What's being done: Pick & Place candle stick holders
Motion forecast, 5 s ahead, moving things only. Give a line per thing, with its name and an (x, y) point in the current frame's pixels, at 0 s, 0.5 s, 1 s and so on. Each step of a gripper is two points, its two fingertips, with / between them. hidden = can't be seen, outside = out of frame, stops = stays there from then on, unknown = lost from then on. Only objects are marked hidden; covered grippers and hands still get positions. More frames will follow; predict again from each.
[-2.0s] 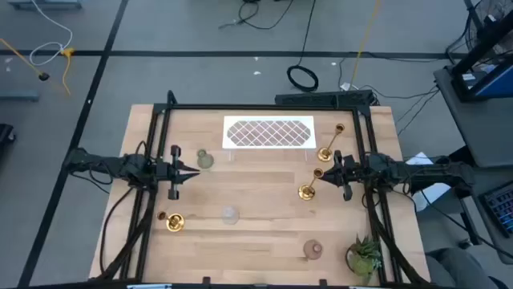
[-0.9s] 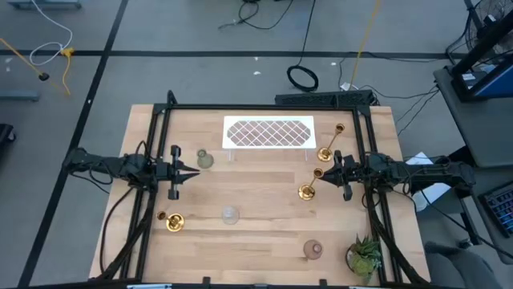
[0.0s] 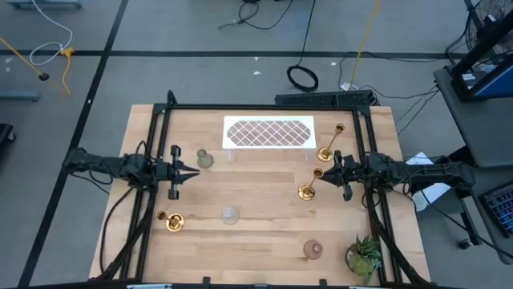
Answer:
tall gold candlestick holder: (310, 185) (310, 185) (310, 185) (310, 185) (310, 185) (310, 185) (310, 185) (310, 185) (310, 185) (310, 182) (310, 170)
robot's left gripper: (200, 171)/(200, 174) (200, 171)/(200, 174) (200, 171)/(200, 174) (200, 171)/(200, 174) (200, 171)/(200, 174) (200, 171)/(200, 174) (200, 171)/(200, 174) (199, 170)/(199, 173) (196, 164)/(196, 167) (191, 147)/(193, 157) (198, 148)/(200, 158)
robot's right gripper: (318, 179)/(318, 179) (318, 179)/(318, 179) (318, 178)/(318, 178) (318, 178)/(318, 178) (318, 178)/(318, 178) (318, 178)/(318, 178) (318, 178)/(318, 178) (319, 182)/(317, 177) (315, 184)/(313, 173) (308, 181)/(307, 173) (306, 171)/(306, 171)

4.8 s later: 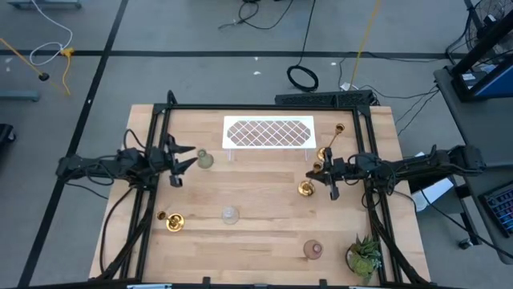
tall gold candlestick holder: (310, 181) (308, 155) (307, 130) (306, 109) stops
robot's right gripper: (308, 176)/(307, 176) (303, 154)/(303, 154) (307, 103)/(307, 103) (302, 96)/(302, 96) (303, 95)/(303, 95) (303, 97)/(305, 95) (314, 107)/(320, 99) (329, 128)/(334, 119) (328, 129)/(334, 120) (332, 131)/(339, 122) (327, 139)/(332, 133)

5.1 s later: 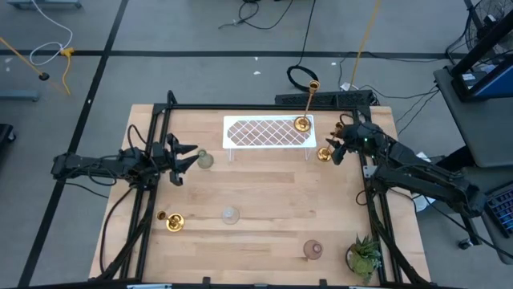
medium gold candlestick holder: (329, 144) (326, 139) (340, 124) (334, 127) (319, 132) (309, 134) stops
robot's left gripper: (198, 147)/(200, 156) (198, 147)/(200, 156) (198, 147)/(200, 156) (198, 147)/(200, 156) (198, 147)/(200, 156) (199, 148)/(201, 157) (200, 148)/(201, 157) (200, 149)/(201, 158) (200, 149)/(201, 158) (199, 148)/(200, 158) (203, 180)/(199, 191)
robot's right gripper: (328, 139)/(331, 134) (325, 131)/(326, 130) (338, 118)/(338, 118) (332, 121)/(332, 120) (319, 131)/(319, 131) (308, 129)/(308, 128) (304, 128)/(304, 127) (307, 127)/(308, 126) (308, 134)/(310, 126) (318, 141)/(321, 129) (316, 160)/(319, 149)

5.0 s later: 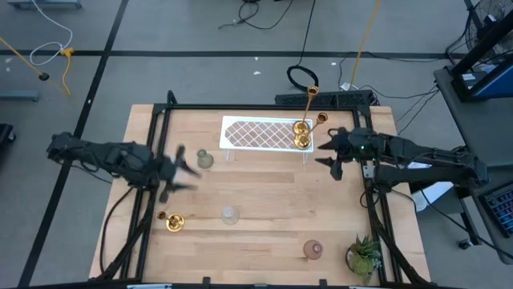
short gold candlestick holder: (171, 221) (171, 221) (170, 220) (171, 217) (180, 211) (203, 201) (230, 180) (256, 153) (282, 124) (284, 116) (284, 118)
robot's left gripper: (203, 180)/(199, 191) (187, 215)/(180, 224) (174, 215)/(168, 224) (171, 212)/(166, 221) (180, 206)/(178, 211) (204, 195)/(203, 201) (225, 173)/(225, 180) (266, 137)/(267, 144) (289, 107)/(291, 113) (292, 103)/(294, 110) (293, 104)/(294, 111)
robot's right gripper: (316, 160)/(319, 149) (313, 173)/(313, 162) (311, 177)/(310, 165) (308, 178)/(308, 167) (303, 179)/(302, 167) (294, 179)/(294, 168) (298, 192)/(297, 181) (303, 196)/(301, 185) (304, 190)/(302, 180) stops

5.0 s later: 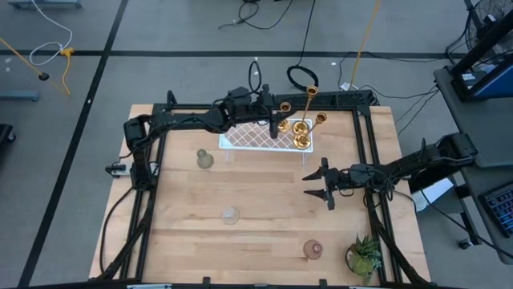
short gold candlestick holder: (284, 118) (285, 120) (285, 122) (285, 124) (285, 128) stops
robot's left gripper: (293, 104)/(294, 111) (294, 107)/(296, 113) (294, 107)/(296, 114) (295, 109)/(297, 116) (294, 107)/(297, 119) (283, 108)/(284, 123) (232, 122)/(232, 137) (212, 140)/(215, 152) (201, 145)/(207, 154) (198, 149)/(205, 157) (200, 150)/(207, 157)

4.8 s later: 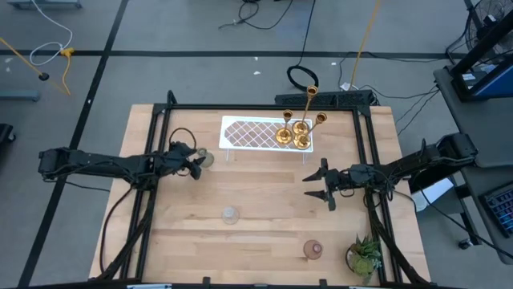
green glass vase: (205, 158) (205, 158) (205, 158) (205, 157) (205, 151) (207, 140) (214, 130) (228, 133) (232, 134) stops
robot's left gripper: (199, 150)/(206, 157) (201, 150)/(208, 156) (200, 148)/(207, 155) (201, 148)/(207, 154) (204, 145)/(208, 148) (204, 134)/(209, 138) (206, 118)/(212, 123) (229, 127)/(233, 134) (231, 124)/(236, 130) (229, 124)/(236, 134) (218, 133)/(224, 146)

